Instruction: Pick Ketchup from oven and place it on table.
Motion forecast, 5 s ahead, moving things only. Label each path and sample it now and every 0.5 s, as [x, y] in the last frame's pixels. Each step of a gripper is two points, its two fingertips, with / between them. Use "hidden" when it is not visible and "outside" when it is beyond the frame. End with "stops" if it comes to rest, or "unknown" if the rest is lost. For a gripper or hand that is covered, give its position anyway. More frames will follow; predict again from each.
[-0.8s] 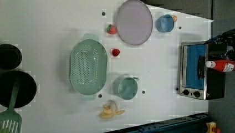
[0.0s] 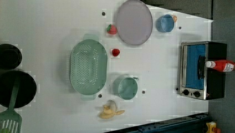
red ketchup bottle: [223, 66] [223, 66] [223, 66] [223, 66] [224, 65] [224, 64] [231, 63] [234, 66] [225, 63] [197, 64] [171, 69]
black robot gripper: outside outside outside [232, 60]/[230, 71] [230, 59]/[228, 71] [226, 57]/[224, 70] outside outside outside [195, 52]/[204, 67] [170, 59]/[178, 71]

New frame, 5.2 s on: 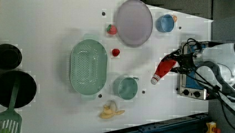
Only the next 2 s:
red ketchup bottle: [164, 69] [155, 72] [152, 73] stops
black robot gripper: [162, 61]/[170, 71] [155, 64]/[162, 75] [170, 53]/[178, 67] [193, 39]/[200, 57] outside

